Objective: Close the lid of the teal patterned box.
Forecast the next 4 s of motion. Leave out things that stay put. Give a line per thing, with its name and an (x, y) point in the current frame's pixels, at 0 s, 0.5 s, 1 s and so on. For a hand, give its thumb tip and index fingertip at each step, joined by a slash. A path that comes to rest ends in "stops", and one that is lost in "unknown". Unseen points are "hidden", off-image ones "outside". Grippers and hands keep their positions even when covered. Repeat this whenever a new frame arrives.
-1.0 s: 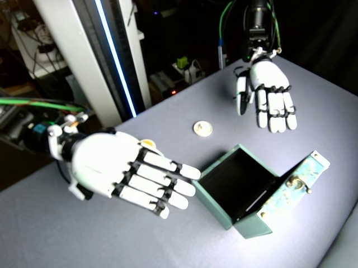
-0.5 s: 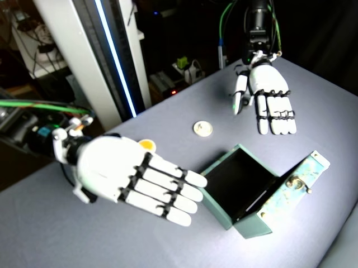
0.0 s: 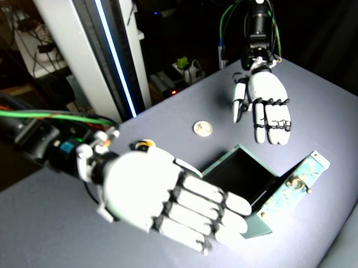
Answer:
teal patterned box lid: (284, 195) (284, 195) (280, 189) (277, 182) (271, 177) (262, 174) (255, 171) (244, 173) (244, 173)
left robot hand: (201, 176)/(249, 210) (226, 189)/(282, 250) (233, 190)/(283, 238) (240, 191)/(284, 226) (242, 190)/(281, 214) (227, 180)/(259, 205) (214, 172)/(242, 193) (193, 164)/(219, 193) (167, 156)/(195, 185)
right robot hand: (235, 122)/(260, 142) (235, 128)/(259, 151) (234, 130)/(257, 153) (233, 132)/(255, 155) (232, 132)/(254, 155) (232, 124)/(255, 148) (228, 123)/(248, 140) (222, 116)/(237, 136) (237, 100)/(247, 106)

